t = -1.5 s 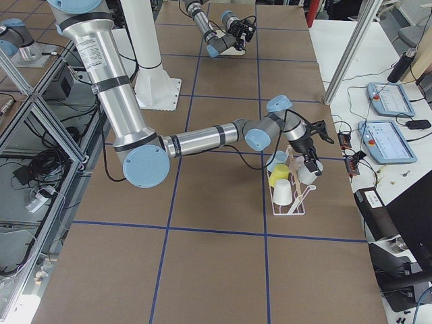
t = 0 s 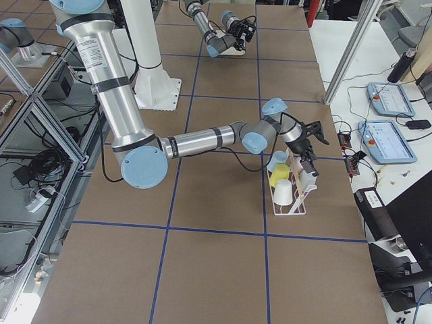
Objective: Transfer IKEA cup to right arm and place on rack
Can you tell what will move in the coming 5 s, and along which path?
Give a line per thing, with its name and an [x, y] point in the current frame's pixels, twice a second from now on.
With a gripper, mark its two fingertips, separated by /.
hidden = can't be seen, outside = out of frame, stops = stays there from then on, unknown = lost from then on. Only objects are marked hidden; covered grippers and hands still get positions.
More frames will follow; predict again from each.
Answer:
robot's left gripper: [244, 49]/[251, 34] [246, 49]/[252, 34] [254, 50]/[257, 37] [265, 44]/[266, 35] [266, 31]/[265, 29] [254, 23]/[252, 26] [234, 27]/[232, 32] [225, 32]/[222, 36] [221, 36]/[219, 40] [217, 42]/[216, 45] [219, 41]/[219, 41]
robot's right gripper: [315, 160]/[316, 175] [317, 149]/[319, 164] [300, 118]/[299, 134] [271, 91]/[268, 107] [262, 86]/[260, 102] [260, 84]/[257, 100] stops

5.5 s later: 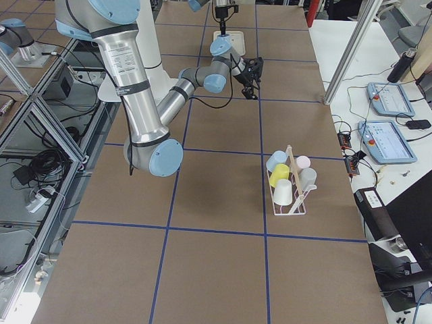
light blue cup: hidden hidden hidden hidden [249, 37] [250, 35] [252, 31] stops
robot's left gripper: [223, 41]/[223, 41] [230, 49]/[230, 49] [236, 63]/[236, 63] [242, 57]/[242, 57] [246, 48]/[246, 48] [246, 41]/[246, 41] [251, 36]/[251, 35] [251, 34]/[251, 34] [249, 30]/[249, 29] [244, 31]/[245, 31] [243, 31]/[243, 31]
robot's right gripper: [259, 83]/[256, 98] [258, 82]/[256, 97] [257, 74]/[253, 91] [256, 55]/[249, 73] [255, 50]/[248, 68] [254, 47]/[248, 66] [254, 41]/[248, 60] [256, 30]/[248, 48] [258, 24]/[248, 41] stops

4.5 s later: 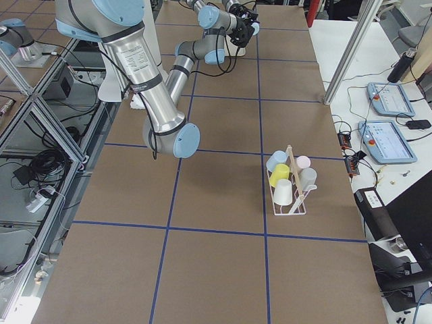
light blue cup: [252, 28] [251, 29] [251, 29] [250, 30] [250, 30] [250, 30] [262, 47] [276, 70] [298, 109] [320, 148] [328, 172]
robot's left gripper: [244, 31]/[245, 31] [243, 31]/[243, 31] [243, 32]/[244, 31] [243, 32]/[244, 31] [243, 34]/[245, 30] [242, 35]/[246, 28] [244, 38]/[248, 31] [247, 40]/[251, 33] [247, 42]/[251, 35] stops
robot's right gripper: [258, 22]/[247, 40] [256, 22]/[246, 40] [256, 22]/[245, 40] [256, 22]/[246, 39] [255, 24]/[247, 36] [256, 24]/[248, 36] [266, 36]/[258, 49] [281, 60]/[275, 73] [312, 97]/[311, 109] [330, 138]/[331, 148] [336, 173]/[339, 185]

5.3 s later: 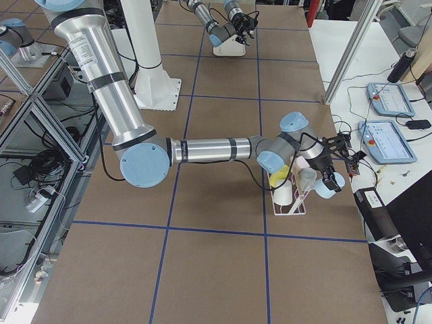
light blue cup: [329, 185] [327, 185] [323, 185] [319, 186] [315, 188] [311, 192] stops
robot's left gripper: [248, 45]/[252, 38] [248, 45]/[252, 38] [247, 45]/[251, 38] [247, 45]/[251, 38] [247, 45]/[251, 39] [248, 44]/[252, 38] [254, 39]/[258, 30] [265, 24]/[265, 16] [268, 1]/[264, 3] outside outside
robot's right gripper: [336, 177]/[339, 190] [334, 175]/[337, 188] [329, 177]/[332, 190] [325, 178]/[327, 191] [321, 177]/[324, 192] [320, 170]/[324, 187] [317, 129]/[321, 147] [306, 96]/[313, 110] [283, 128]/[293, 145] [266, 134]/[273, 153] [256, 149]/[261, 169]

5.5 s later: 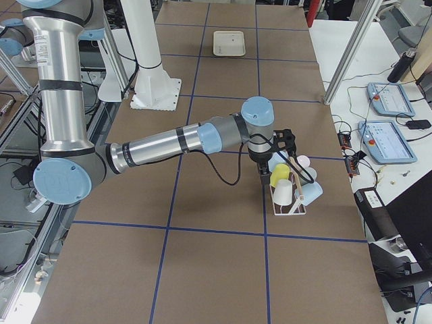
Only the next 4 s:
robot's right gripper: [260, 160]/[265, 181] [266, 172]/[273, 193] [264, 173]/[272, 193] [257, 176]/[265, 195] [242, 182]/[249, 203] [232, 194]/[236, 216] [232, 196]/[235, 218] stops

